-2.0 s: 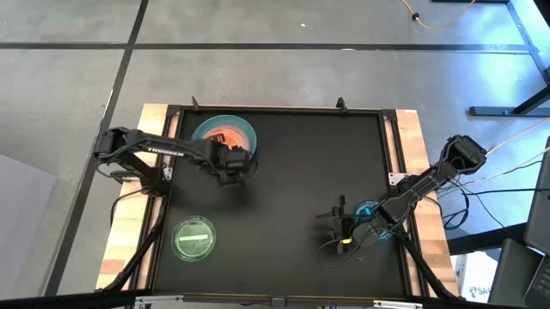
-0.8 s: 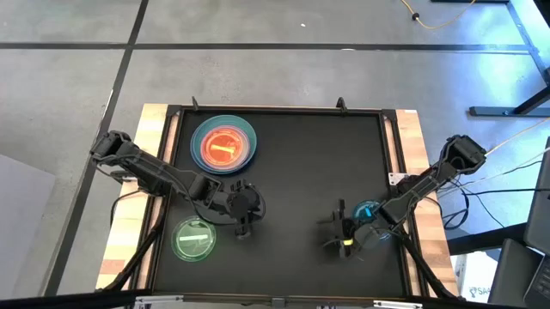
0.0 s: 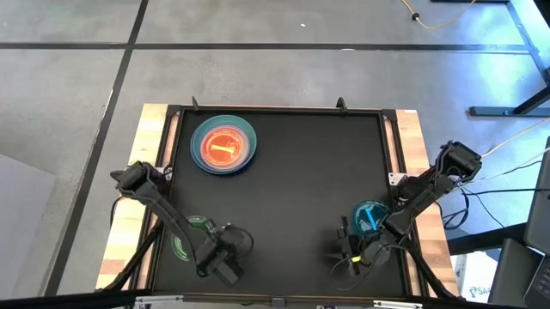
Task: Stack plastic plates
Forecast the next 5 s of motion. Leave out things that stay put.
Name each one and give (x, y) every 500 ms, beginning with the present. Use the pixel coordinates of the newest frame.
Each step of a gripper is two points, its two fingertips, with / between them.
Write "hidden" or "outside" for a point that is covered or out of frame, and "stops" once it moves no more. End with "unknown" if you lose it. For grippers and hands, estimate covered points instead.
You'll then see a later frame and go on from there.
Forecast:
green translucent plate: (193, 239) (193, 239) (193, 239) (201, 226) (238, 187) (238, 167) (227, 151) (225, 147) stops
blue translucent plate: (372, 221) (372, 221) (372, 221) (372, 221) (372, 221) (372, 221) (372, 221) (372, 221) (372, 221) (365, 222) (352, 225)
left gripper: (203, 230)/(214, 225) (201, 231)/(210, 227) (200, 232)/(205, 230) (200, 224)/(204, 222) (230, 191)/(234, 190) (226, 168)/(231, 167) (214, 147)/(221, 146) (234, 176)/(239, 179) (262, 218)/(263, 225) (274, 236)/(274, 246) (274, 239)/(274, 249)
right gripper: (330, 241)/(333, 252) (332, 240)/(334, 251) (334, 239)/(336, 250) (334, 238)/(336, 249) (336, 236)/(337, 247) (339, 231)/(339, 242) (342, 227)/(340, 237) (351, 226)/(346, 234) (361, 226)/(353, 232) (362, 228)/(355, 232) (357, 230)/(353, 233)

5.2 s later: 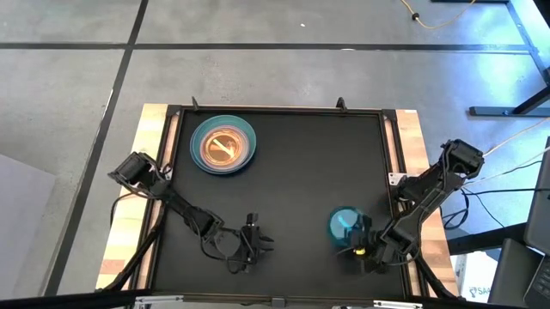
blue translucent plate: (347, 227) (318, 232) (310, 231) (310, 231) (310, 231) (309, 230) (300, 225) (286, 213) (250, 171) (229, 153) (219, 147)
left gripper: (274, 240)/(274, 250) (273, 241)/(273, 251) (277, 239)/(276, 249) (284, 235)/(286, 244) (288, 232)/(296, 239) (290, 228)/(298, 231) (285, 224)/(291, 226) (273, 212)/(276, 213) (233, 170)/(237, 170) (212, 155)/(215, 154) (209, 155)/(212, 155)
right gripper: (355, 231)/(352, 233) (329, 237)/(326, 242) (326, 239)/(322, 248) (338, 246)/(335, 257) (346, 252)/(343, 262) (346, 252)/(344, 263) (346, 252)/(344, 263) (346, 252)/(343, 263) (343, 250)/(341, 262) (338, 247)/(335, 260) (331, 236)/(328, 249)

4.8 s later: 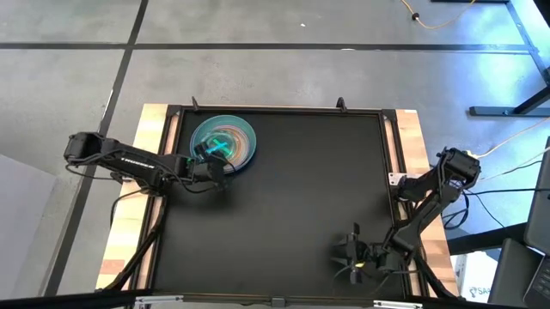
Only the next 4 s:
left gripper: (202, 150)/(205, 149) (220, 162)/(223, 163) (238, 173)/(240, 176) (240, 173)/(241, 177) (230, 166)/(231, 169) (223, 164)/(223, 166) (217, 160)/(218, 162) stops
right gripper: (334, 245)/(331, 258) (326, 223)/(324, 235) (318, 201)/(317, 211) (325, 185)/(325, 193) (341, 174)/(341, 177) (344, 171)/(344, 173) stops

